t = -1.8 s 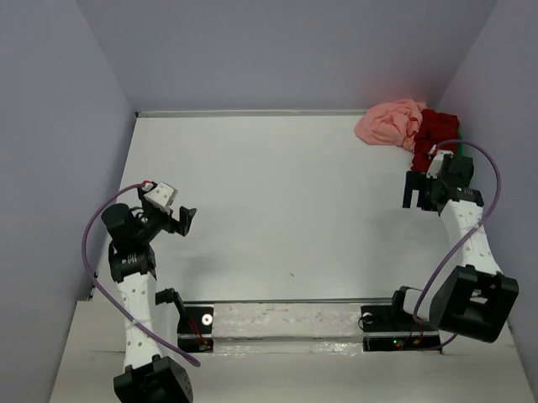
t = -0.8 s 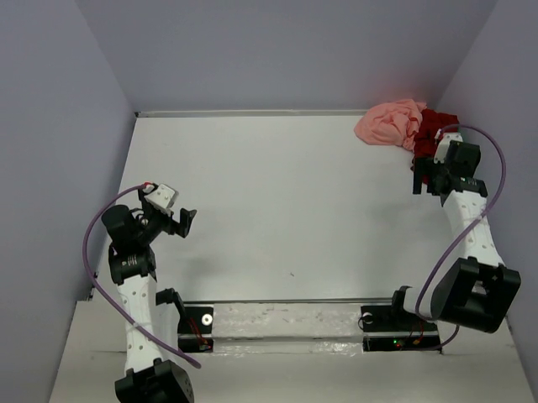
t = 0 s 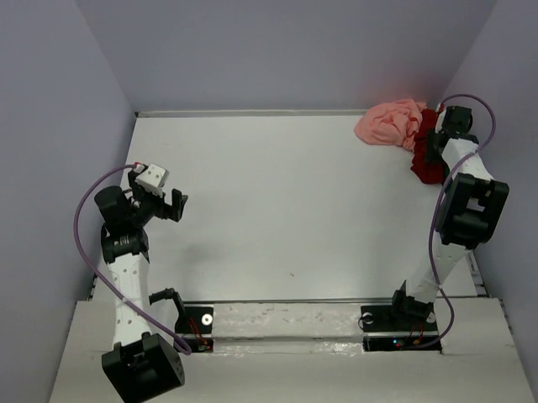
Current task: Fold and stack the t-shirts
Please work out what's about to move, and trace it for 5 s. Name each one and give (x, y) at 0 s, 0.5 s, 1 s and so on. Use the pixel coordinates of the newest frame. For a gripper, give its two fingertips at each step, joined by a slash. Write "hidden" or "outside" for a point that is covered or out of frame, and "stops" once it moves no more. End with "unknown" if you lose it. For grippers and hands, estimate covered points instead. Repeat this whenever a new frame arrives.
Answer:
dark red t-shirt: (435, 144) (435, 144) (435, 144) (439, 141) (433, 166) (376, 228) (372, 177) (358, 165) (333, 176) (311, 187) (305, 191)
robot's left gripper: (160, 182)/(186, 195) (156, 173)/(183, 184) (157, 172)/(184, 183) (153, 167)/(181, 178) (149, 161)/(179, 173) (153, 167)/(183, 179) (154, 169)/(184, 182) (157, 170)/(186, 182) (159, 174)/(188, 186) stops
robot's right gripper: (436, 160)/(450, 160) (436, 158)/(449, 158) (430, 163)/(435, 163) (434, 163)/(434, 163) (494, 100)/(494, 100) (421, 121)/(421, 121) (406, 103)/(406, 103) (388, 113)/(388, 113) (315, 147)/(315, 147) (247, 190)/(251, 178) (265, 187)/(275, 170)

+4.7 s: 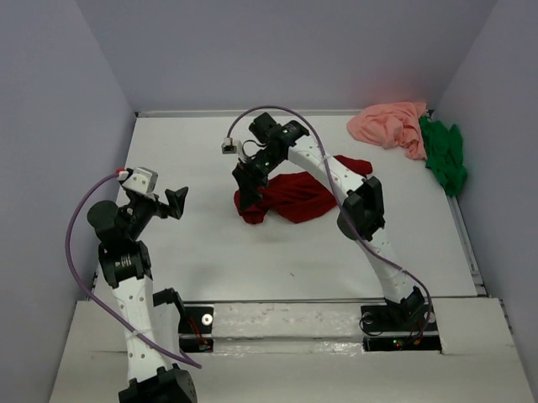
dark red t-shirt: (304, 191) (305, 191) (305, 191) (308, 190) (312, 188) (317, 186) (332, 190) (335, 186) (338, 194) stops
robot's left gripper: (157, 174)/(186, 186) (167, 174)/(192, 186) (178, 168)/(202, 182) (177, 170)/(202, 185) (178, 172)/(203, 186) (179, 172)/(203, 187) (184, 174)/(207, 189) (197, 177)/(218, 193) (226, 167)/(243, 187) (251, 173)/(260, 195) (268, 179)/(273, 204)
robot's right gripper: (240, 209)/(244, 196) (301, 164)/(318, 146) (336, 171)/(356, 160) (354, 165)/(371, 158) (359, 164)/(360, 163) (361, 143)/(361, 143) (372, 142)/(372, 142) (371, 146)/(371, 146) (367, 157)/(367, 157) (365, 162)/(365, 162) (363, 164)/(363, 164)

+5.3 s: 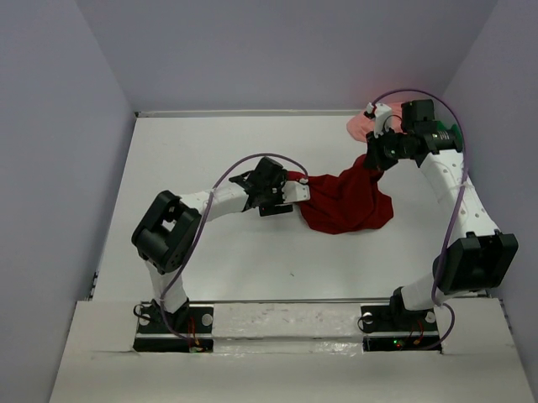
dark red t-shirt: (338, 197) (338, 198) (337, 197) (319, 175) (301, 154) (294, 165) (280, 176) (282, 145) (282, 134) (286, 168) (290, 201)
robot's left gripper: (271, 185)/(274, 207) (273, 191)/(273, 191) (263, 168)/(263, 168) (179, 117)/(179, 117) (157, 110)/(157, 110) (143, 108)/(143, 108) (151, 99)/(151, 99) (173, 89)/(173, 89) (155, 100)/(155, 100) (132, 100)/(132, 100) (175, 116)/(175, 116)
robot's right gripper: (363, 164)/(363, 164) (362, 167)/(362, 167) (367, 164)/(367, 164) (379, 127)/(379, 127) (408, 119)/(408, 119) (431, 130)/(431, 130) (397, 109)/(397, 109) (373, 86)/(373, 86) (385, 116)/(385, 116) (438, 100)/(438, 100) (361, 127)/(361, 126)

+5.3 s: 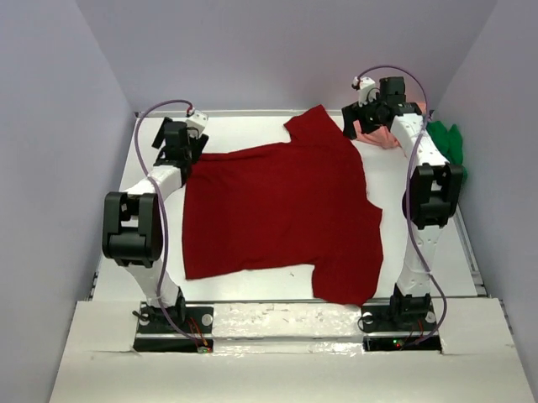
dark red t-shirt: (290, 210) (290, 208) (289, 207) (289, 207) (289, 207) (288, 205) (287, 203) (288, 192) (293, 184) stops
robot's left gripper: (163, 136)/(187, 147) (153, 113)/(182, 126) (182, 182)/(202, 201) (202, 193)/(202, 193) (211, 171)/(211, 171) (212, 179)/(212, 179) (210, 172)/(210, 172) (205, 160)/(205, 160) (201, 140)/(201, 140) (183, 120)/(207, 132) (193, 202)/(209, 213)
robot's right gripper: (344, 133)/(364, 123) (361, 149)/(385, 135) (377, 202)/(388, 196) (365, 176)/(365, 176) (351, 157)/(351, 157) (343, 174)/(343, 174) (343, 174)/(343, 174) (346, 154)/(346, 154) (340, 149)/(351, 144) (352, 139)/(373, 126) (365, 213)/(385, 205)

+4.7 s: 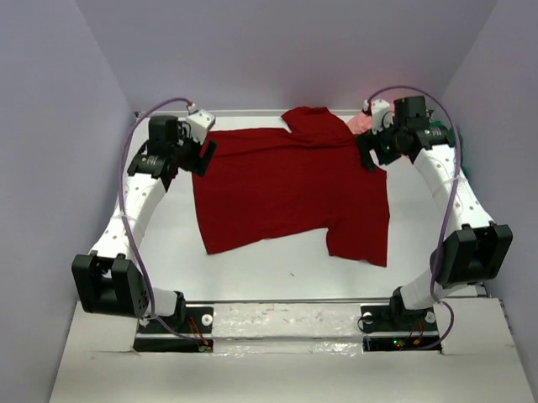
robot's left gripper: (187, 151)/(208, 164) (194, 202)/(210, 213) (195, 205)/(210, 216) (194, 205)/(209, 215) (193, 205)/(208, 216) (193, 211)/(203, 220) (188, 234)/(196, 250) (211, 246)/(214, 263) (206, 246)/(209, 262) (207, 240)/(211, 254) (208, 247)/(208, 247)
robot's right gripper: (362, 164)/(383, 152) (369, 212)/(390, 205) (382, 212)/(396, 211) (379, 211)/(393, 209) (383, 217)/(391, 217) (385, 217)/(385, 217) stops

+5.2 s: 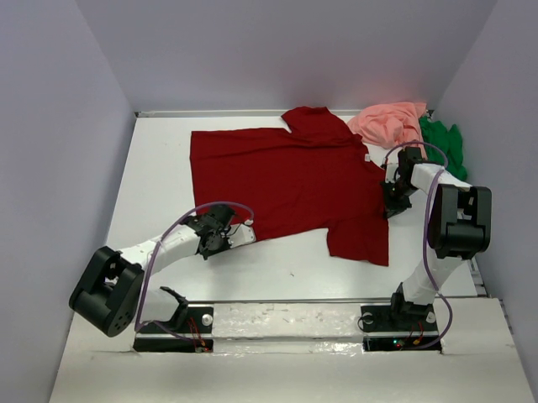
robot's left gripper: (207, 247)/(207, 247) (202, 234)/(202, 234) (198, 233)/(198, 233) (193, 230)/(193, 230) (192, 226)/(192, 226) (194, 221)/(194, 221) (196, 218)/(196, 218) stops
robot's right gripper: (385, 217)/(385, 217) (387, 217)/(387, 217) (389, 220)/(389, 220) (390, 212)/(390, 212) (386, 204)/(386, 204) (385, 196)/(385, 196) (383, 192)/(383, 192) (381, 188)/(381, 188) stops

